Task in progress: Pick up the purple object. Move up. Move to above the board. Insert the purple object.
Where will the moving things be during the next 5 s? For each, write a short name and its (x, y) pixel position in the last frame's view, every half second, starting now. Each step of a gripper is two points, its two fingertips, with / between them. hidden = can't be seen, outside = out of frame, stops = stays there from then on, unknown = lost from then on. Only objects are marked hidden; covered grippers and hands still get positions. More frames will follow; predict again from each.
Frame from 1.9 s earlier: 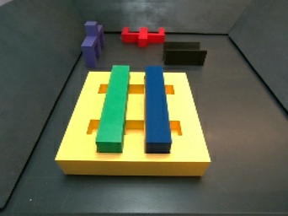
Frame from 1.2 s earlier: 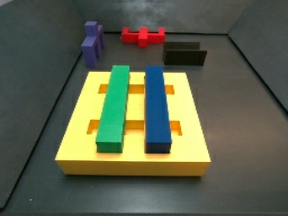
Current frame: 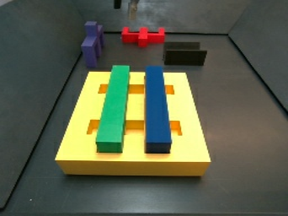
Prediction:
purple three-legged block: (93, 43) (93, 43) (93, 43) (93, 43) (93, 43) (94, 42) (95, 40) (96, 37) (96, 36) hidden hidden
robot gripper: (132, 19)/(134, 14) (120, 24)/(122, 19) (109, 30)/(112, 23) (99, 35)/(102, 27) (89, 40)/(92, 31) (91, 36)/(93, 29) (93, 32)/(95, 26) (93, 29)/(95, 23) (94, 27)/(95, 22) outside outside

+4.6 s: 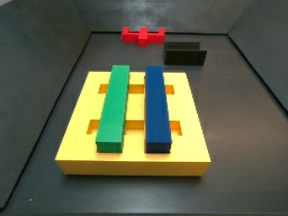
purple three-legged block: hidden hidden hidden (180, 1) (163, 2) (146, 4) (134, 20) (130, 58) (129, 87) (130, 90) (130, 90)

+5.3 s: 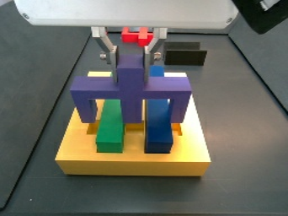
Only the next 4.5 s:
purple three-legged block: (131, 92) (133, 93) (133, 96) (132, 102) (133, 107) (133, 108) (135, 107) (134, 106) (132, 107) (135, 107)
robot gripper: (116, 82)/(146, 82) (119, 83)/(149, 83) (119, 87)/(149, 86) (118, 94)/(147, 93) (120, 100)/(148, 99) (119, 101)/(148, 100) (121, 100)/(149, 99) (120, 99)/(148, 98) (118, 99)/(147, 99) (122, 100)/(150, 100)

